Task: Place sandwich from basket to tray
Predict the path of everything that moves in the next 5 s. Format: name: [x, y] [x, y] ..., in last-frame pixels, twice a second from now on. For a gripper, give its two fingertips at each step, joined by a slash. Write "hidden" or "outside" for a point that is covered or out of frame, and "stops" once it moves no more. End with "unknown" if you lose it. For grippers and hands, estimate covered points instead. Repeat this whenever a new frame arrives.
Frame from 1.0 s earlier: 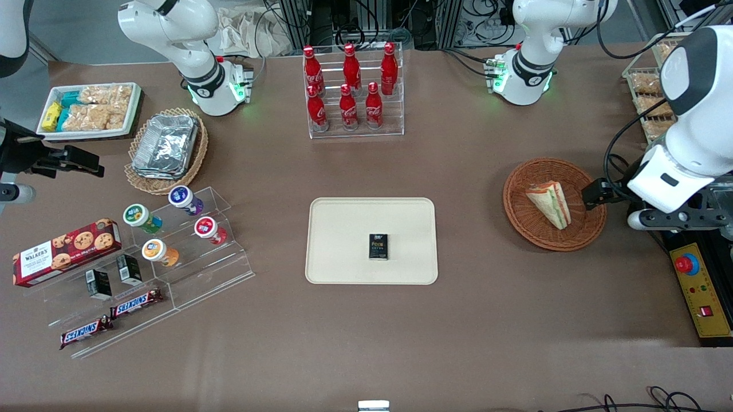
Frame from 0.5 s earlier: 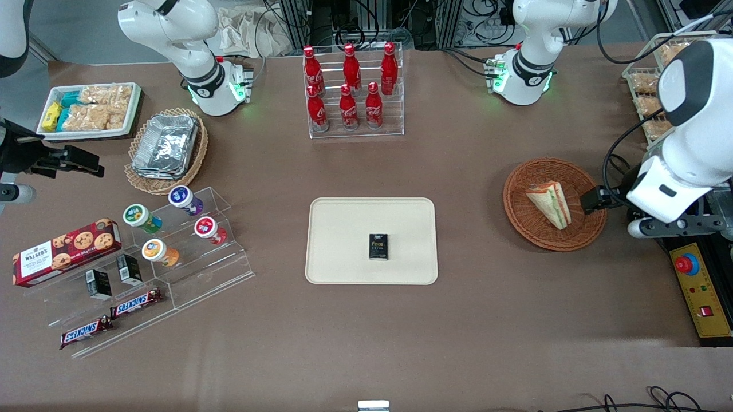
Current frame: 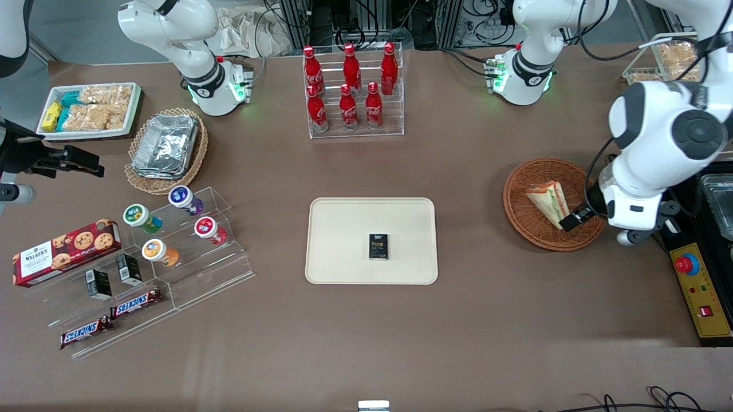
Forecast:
wrapped triangular sandwich: [551, 204] [551, 204] [551, 204] [551, 204] [553, 208] [578, 207] [560, 212] [520, 218] [491, 223] hidden hidden
gripper: [565, 227]/[591, 206] [547, 214]/[568, 192] [548, 209]/[566, 188] [541, 212]/[558, 192] [545, 211]/[552, 203] [568, 208]/[573, 204] [596, 199]/[604, 196] [535, 198]/[544, 197] [465, 215]/[473, 214] [415, 238]/[422, 239] [408, 234]/[415, 235]

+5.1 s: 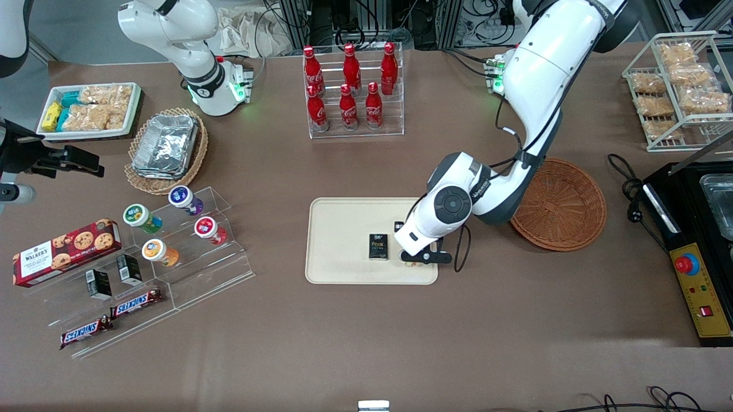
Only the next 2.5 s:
gripper: [409, 234]/[416, 235] [412, 233]/[422, 233] [404, 233]/[434, 234] [416, 240]/[449, 239] [488, 238]/[528, 230] [589, 223]/[634, 220]

